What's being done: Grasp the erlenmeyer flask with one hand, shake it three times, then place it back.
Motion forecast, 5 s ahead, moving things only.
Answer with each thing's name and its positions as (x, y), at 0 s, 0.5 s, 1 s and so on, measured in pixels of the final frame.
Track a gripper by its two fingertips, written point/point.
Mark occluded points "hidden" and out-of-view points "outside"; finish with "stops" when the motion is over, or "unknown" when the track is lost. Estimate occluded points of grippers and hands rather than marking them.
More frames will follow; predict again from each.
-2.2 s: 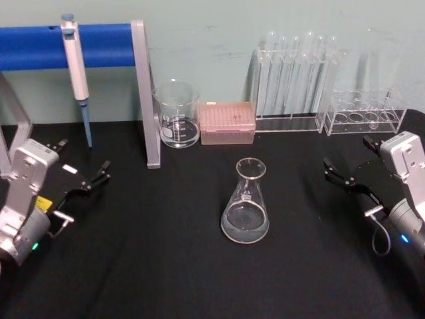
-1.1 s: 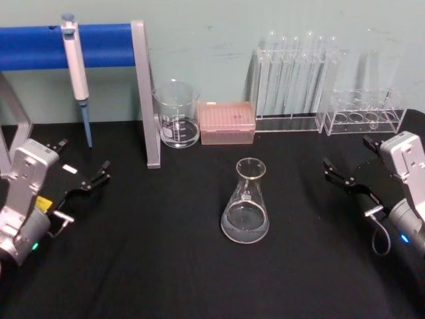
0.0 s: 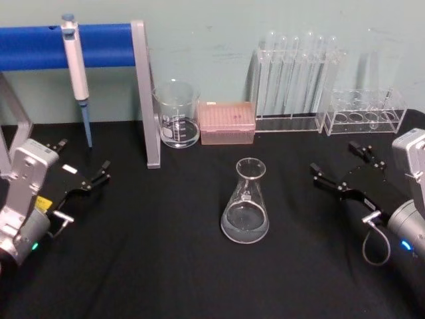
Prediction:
glass erlenmeyer flask: (246, 203) (246, 203) (246, 203) (246, 203) (246, 203) (246, 203) (246, 203) (246, 203) (246, 202) (250, 177) (257, 147)
robot's right gripper: (317, 168)/(354, 147) (287, 190)/(319, 166) (263, 206)/(292, 178) (246, 200)/(274, 172) (235, 191)/(263, 164) (231, 190)/(259, 163) (230, 190)/(258, 164) (236, 183)/(252, 168) (238, 181)/(251, 169) (242, 155)/(256, 142) (250, 123)/(265, 111)

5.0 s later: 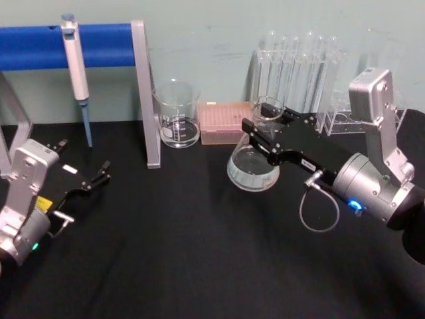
glass erlenmeyer flask: (257, 147) (262, 147) (263, 150) (244, 162) (236, 167) (235, 167) (234, 167) (272, 146) (291, 140) (286, 144) (256, 160)
robot's right gripper: (250, 123)/(265, 111) (255, 123)/(271, 111) (255, 126)/(271, 114) (237, 138)/(252, 125) (213, 153)/(228, 139) (200, 163)/(214, 148) (227, 143)/(242, 130) (269, 119)/(288, 110) (289, 113)/(308, 106) (282, 116)/(302, 109) (242, 131)/(260, 121)

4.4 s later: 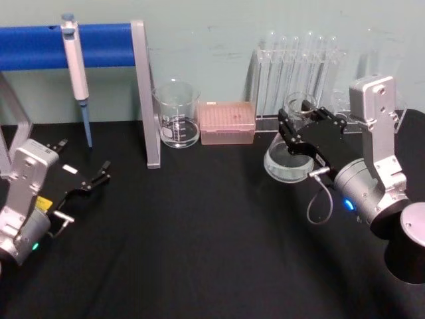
glass erlenmeyer flask: (292, 140) (262, 157) (232, 173) (215, 184) (227, 178) (253, 163) (269, 157) (273, 156) (276, 156) (261, 161) (247, 169)
robot's right gripper: (287, 115)/(306, 108) (251, 127)/(269, 118) (216, 148)/(232, 135) (200, 164)/(215, 149) (214, 155)/(229, 141) (246, 136)/(263, 125) (267, 131)/(285, 121) (278, 129)/(296, 120) (273, 130)/(290, 121) (253, 136)/(270, 125) (230, 145)/(245, 132)

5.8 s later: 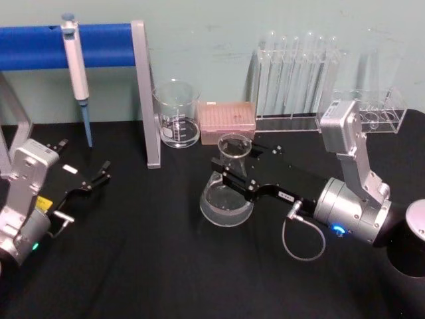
glass erlenmeyer flask: (228, 183) (228, 192) (229, 200) (229, 204) (228, 207) (228, 210) stops
robot's right gripper: (218, 161)/(231, 146) (218, 172)/(230, 156) (218, 180)/(231, 165) (218, 185)/(230, 171) (217, 188)/(229, 174) (216, 190)/(228, 176) (216, 190)/(229, 175) (210, 197)/(235, 168) (211, 201)/(236, 170) (235, 203)/(260, 171) (264, 192)/(291, 160)

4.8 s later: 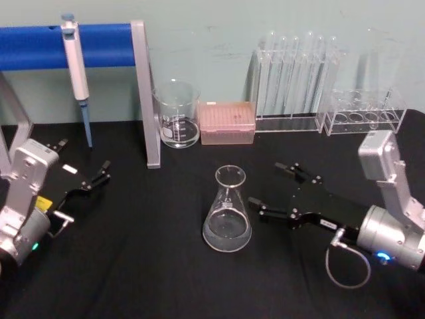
robot's right gripper: (253, 202)/(279, 169) (280, 165)/(313, 140) (282, 151)/(318, 134) (276, 165)/(312, 150) stops

